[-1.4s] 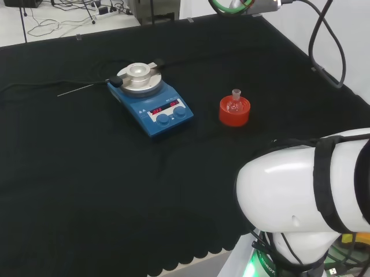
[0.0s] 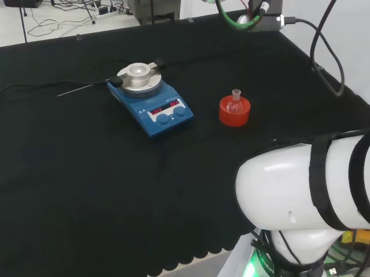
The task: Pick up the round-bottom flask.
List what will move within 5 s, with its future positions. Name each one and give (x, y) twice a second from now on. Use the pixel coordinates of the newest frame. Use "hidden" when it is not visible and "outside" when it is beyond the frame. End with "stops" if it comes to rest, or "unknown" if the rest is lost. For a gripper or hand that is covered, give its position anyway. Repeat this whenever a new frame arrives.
robot's hand: outside (219, 4) (229, 28) (230, 38) (230, 57) (232, 69) (235, 80) (238, 84) (237, 89) (237, 92) (237, 94)

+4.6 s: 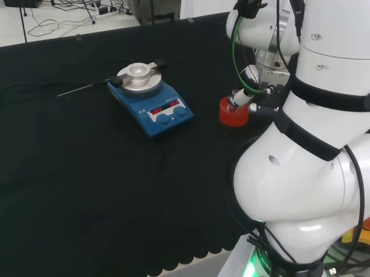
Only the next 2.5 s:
round-bottom glass flask: (235, 103) (235, 103) (235, 103) (235, 103) (234, 102) (238, 96)

